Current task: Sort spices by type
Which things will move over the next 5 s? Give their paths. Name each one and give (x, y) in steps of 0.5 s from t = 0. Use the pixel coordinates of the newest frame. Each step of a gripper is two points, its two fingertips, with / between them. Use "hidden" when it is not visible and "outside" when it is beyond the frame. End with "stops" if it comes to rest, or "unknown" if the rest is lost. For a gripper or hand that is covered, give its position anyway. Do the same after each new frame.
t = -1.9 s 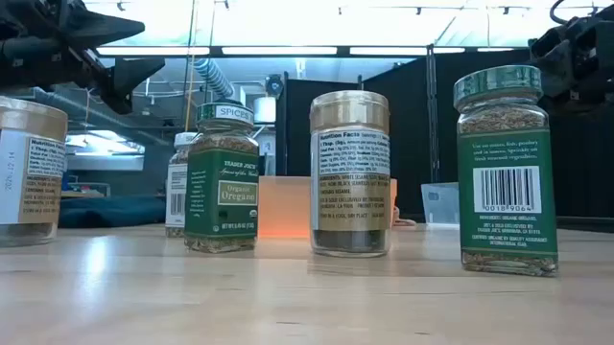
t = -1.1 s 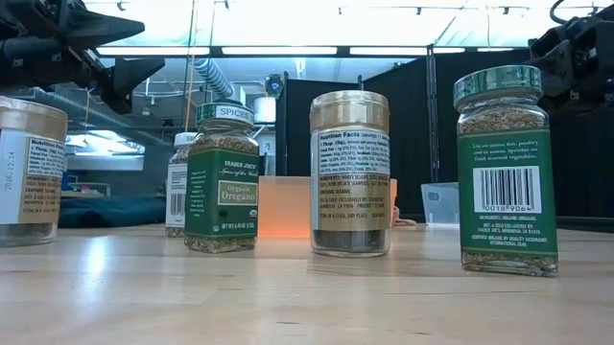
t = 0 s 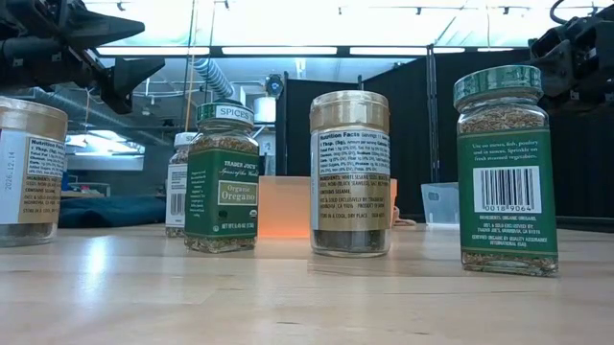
robot's left gripper: (163, 60)/(142, 27) (163, 60)/(142, 27) (163, 60)/(142, 27) (163, 60)/(142, 27) (162, 51)/(140, 16) (162, 46)/(142, 11) (151, 24)/outside (150, 8)/outside outside outside outside
robot's right gripper: (494, 72)/(473, 93) (494, 73)/(473, 93) (494, 72)/(473, 93) (494, 72)/(473, 93) (494, 73)/(473, 93) (494, 72)/(473, 93) (482, 80)/(468, 99) (477, 83)/(467, 101) outside/(484, 34) outside outside/(489, 25)

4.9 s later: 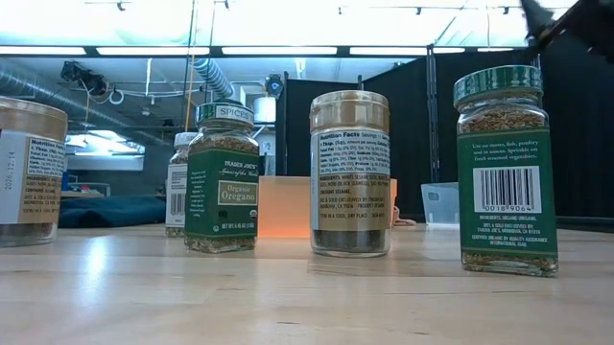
robot's left gripper: outside outside outside outside outside outside outside (129, 5)/outside (59, 31)/outside (46, 91)/outside (38, 112)/outside
robot's right gripper: outside (486, 30)/(473, 66) (484, 36)/(475, 70) (484, 39)/(476, 72) outside outside outside outside outside outside outside

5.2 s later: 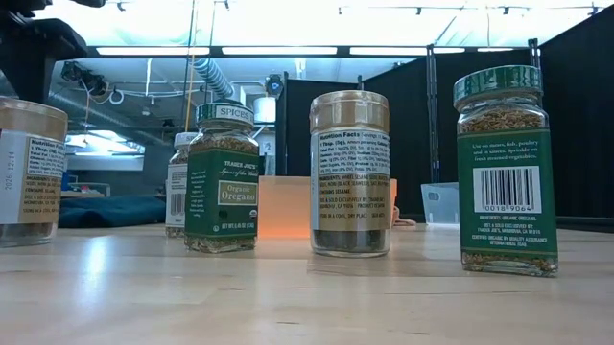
gold-lidded sesame seasoning jar: (16, 171) (16, 171) (16, 171) (16, 171) (16, 171) (18, 172) (18, 172) (20, 173) (26, 169) (44, 149) (91, 128)
robot's left gripper: (41, 112)/outside (27, 109)/outside (64, 101)/(20, 65) (78, 101)/(29, 64) (64, 130)/(9, 105) (58, 147)/(1, 130) (64, 146)/(11, 129) (56, 144)/(16, 131) (54, 143)/(21, 131) (66, 128)/(44, 109) (107, 106)/(105, 91)

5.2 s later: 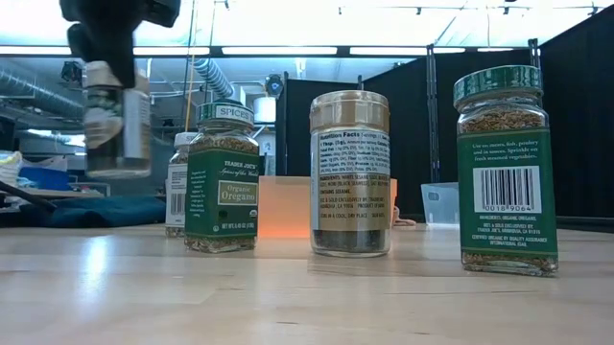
gold-lidded sesame seasoning jar: (117, 120) (144, 126) (171, 133) hidden hidden hidden hidden hidden hidden hidden hidden
robot's left gripper: (128, 101)/(134, 88) (160, 106)/(177, 99) (169, 118)/(188, 116) (187, 125)/(207, 123) (189, 128)/(209, 126) (194, 165)/(213, 166) (191, 175)/(209, 177) (192, 177)/(212, 178) (193, 172)/(215, 174) (219, 116)/(235, 114) (246, 41)/(248, 23)

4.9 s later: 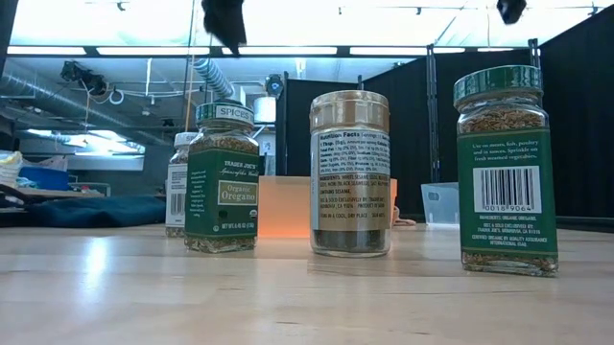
white-lidded spice jar: hidden hidden hidden hidden hidden hidden hidden (468, 144) (455, 142) (449, 143) (437, 112)
robot's left gripper: (240, 58)/(245, 46) outside outside outside outside outside outside outside stops
robot's right gripper: outside outside/(427, 26) (434, 59)/(425, 74) (460, 126)/(449, 135) (493, 174)/(473, 179) (499, 207)/(485, 205) (510, 188)/(494, 192) (464, 139)/(463, 151) (449, 153)/(458, 160) (447, 158)/(457, 163) (423, 113)/(434, 118)

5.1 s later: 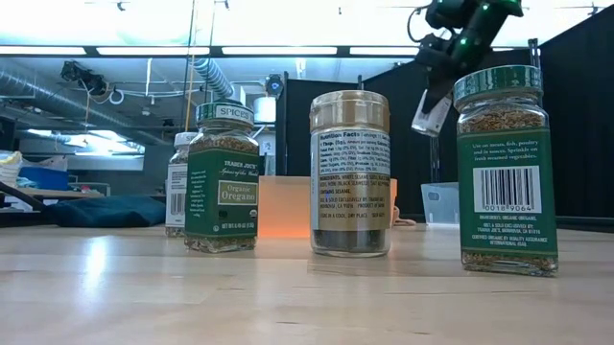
white-lidded spice jar: (435, 106) (448, 142) (446, 186) (445, 190) (444, 194) stops
robot's right gripper: (425, 113)/(436, 117) (444, 151)/(455, 151) (444, 186)/(454, 183) (436, 191)/(447, 190) (438, 199)/(448, 197) (439, 208)/(451, 206) (440, 210)/(453, 208) (439, 195)/(450, 193) (436, 160)/(446, 159) (401, 108)/(404, 117) (339, 18)/(333, 44)

